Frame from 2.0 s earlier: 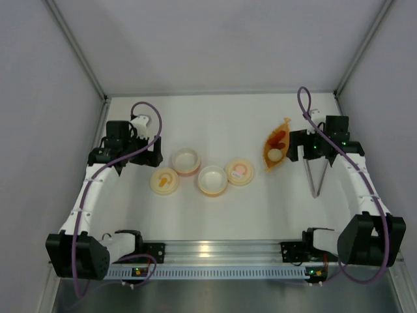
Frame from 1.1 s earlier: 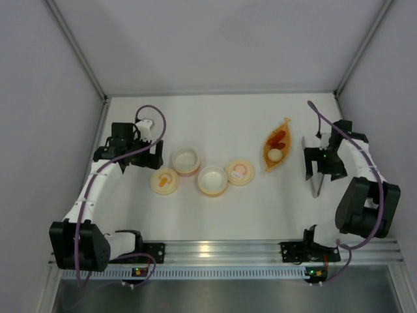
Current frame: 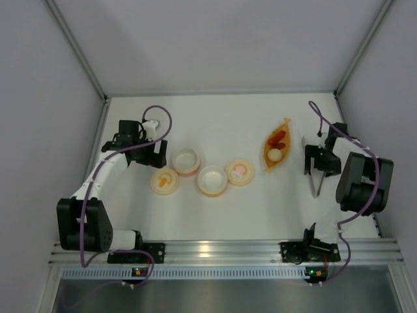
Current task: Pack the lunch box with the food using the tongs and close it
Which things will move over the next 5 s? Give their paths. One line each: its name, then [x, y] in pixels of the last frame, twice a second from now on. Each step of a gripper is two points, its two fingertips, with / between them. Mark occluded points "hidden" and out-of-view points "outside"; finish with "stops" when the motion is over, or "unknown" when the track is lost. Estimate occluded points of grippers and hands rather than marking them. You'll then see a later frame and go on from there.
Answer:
metal tongs: [315, 166] [319, 165] [326, 159] [327, 150] [323, 141] [311, 148] [307, 153] [304, 156] [302, 156] stops
robot's right gripper: [306, 173]/[326, 176] [311, 173]/[322, 174] [327, 160]/[333, 160] [328, 151]/[330, 151] [323, 145]/[328, 143] [307, 156]/[313, 154] [305, 160]/[311, 156] [304, 164]/[310, 161] [301, 164]/[308, 161] [300, 162]/[307, 160] [301, 157]/[308, 154]

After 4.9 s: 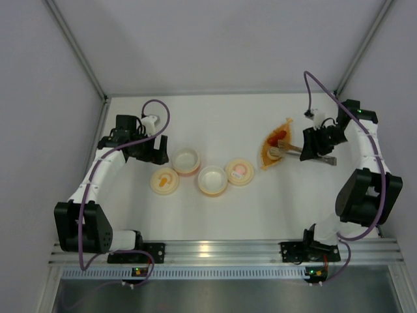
metal tongs: [301, 154] [301, 150] [299, 152] [299, 154] [300, 145] [299, 139] [283, 143] [247, 148] [220, 151] [212, 153] [210, 151]
round white bun: [274, 153] [274, 153] [273, 153] [273, 152] [273, 143] [271, 136] [253, 140] [217, 149] [192, 156] [185, 159] [186, 158]
robot's left gripper: [149, 155]/[168, 160] [150, 156]/[169, 160] [150, 156]/[169, 161] [150, 157]/[169, 161] [149, 155]/[168, 160] [149, 152]/[168, 157] [145, 150]/[165, 151] [131, 148]/[148, 143] [132, 150]/[148, 145] stops
robot's right gripper: [301, 159]/[307, 157] [301, 156]/[308, 153] [300, 157]/[307, 154] [299, 158]/[303, 157] [300, 151]/[301, 150] [299, 145]/[300, 144] [286, 147]/[288, 146] [243, 153]/[243, 152] [217, 154]/[218, 154] [214, 157]/[215, 157] [213, 156]/[215, 155]

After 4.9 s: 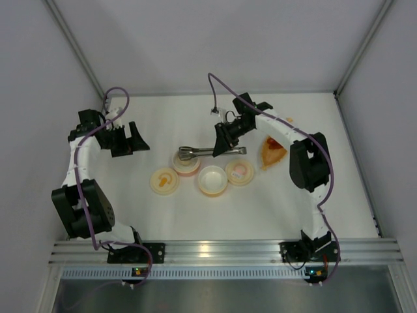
metal tongs: [210, 152] [210, 148] [211, 150] [213, 158] [213, 161] [212, 161] [212, 162] [212, 163] [216, 164] [253, 146] [283, 141]
robot's left gripper: [133, 152]/[149, 148] [134, 147]/[149, 146] [173, 132]/[181, 155] [205, 150]/[205, 174] [211, 150]/[211, 172] [212, 158]/[212, 170] [212, 158]/[212, 168] [214, 155]/[213, 170] [206, 142]/[209, 169] [167, 126]/[183, 145] [162, 141]/[180, 150]
robot's right gripper: [213, 156]/[215, 155] [212, 152]/[214, 150] [218, 156]/[220, 154] [219, 162]/[221, 161] [215, 168]/[216, 166] [215, 169]/[216, 167] [216, 170]/[217, 168] [216, 170]/[217, 169] [222, 171]/[222, 171] [258, 150]/[259, 150] [293, 147]/[297, 146]

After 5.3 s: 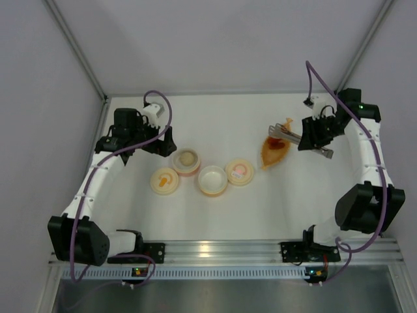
metal tongs: [299, 140] [307, 140] [311, 139] [306, 135] [300, 134] [298, 133] stops
robot's right gripper: [299, 148]/[305, 146] [308, 149]/[313, 145] [317, 148]/[321, 141] [313, 140]/[314, 132] [311, 132]/[309, 124] [311, 128]/[308, 121] [310, 129]/[306, 122] [304, 128]/[300, 121] stops

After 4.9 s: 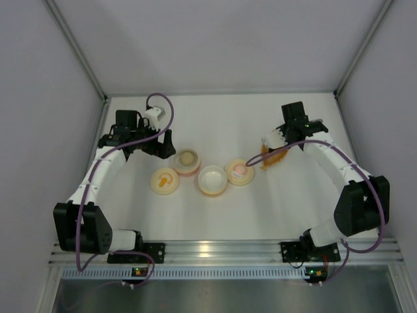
metal tongs: [296, 131] [294, 132] [292, 132] [290, 131] [282, 132] [256, 152] [233, 169] [234, 173] [230, 171] [229, 168] [233, 161]
red sausage: hidden hidden hidden hidden [262, 135] [234, 156] [211, 175] [214, 180] [211, 179] [210, 177] [210, 181]
robot's left gripper: [158, 144]/[175, 151] [158, 144]/[175, 151] [158, 145]/[175, 152] [158, 145]/[175, 152] [151, 144]/[169, 148] [148, 146]/[166, 150] [149, 148]/[166, 151] [147, 149]/[164, 152] stops
robot's right gripper: [305, 129]/[302, 122] [303, 131]/[299, 124] [301, 131]/[298, 126] [302, 130]/[299, 125] [289, 126]/[287, 120] [252, 153]/[251, 147] [245, 170]/[244, 164] [246, 175]/[245, 169] [241, 172]/[240, 167] [240, 168]/[239, 162] [239, 165]/[238, 157]

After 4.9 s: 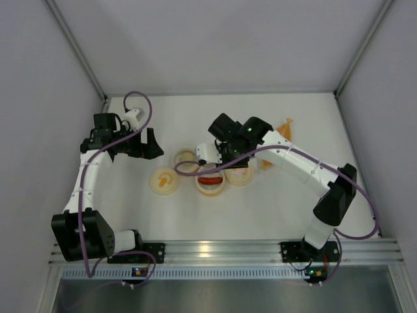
metal tongs: [229, 164] [261, 142] [296, 138] [299, 126] [297, 131] [297, 133] [294, 136] [292, 134] [293, 135] [294, 130] [276, 134]
small brown meat piece: hidden [277, 146] [277, 146] [277, 146] [277, 146] [277, 146] [277, 146] [276, 145] [276, 144] [277, 136] [253, 141]
robot's right gripper: [238, 165]/[237, 157] [266, 148]/[268, 141] [311, 142]/[314, 135] [307, 127]/[308, 120] [307, 134]/[307, 127] [306, 135]/[306, 127] [305, 140]/[305, 133] [304, 138]/[304, 131] [305, 137]/[305, 133] [307, 131]/[308, 126] [275, 140]/[275, 135]

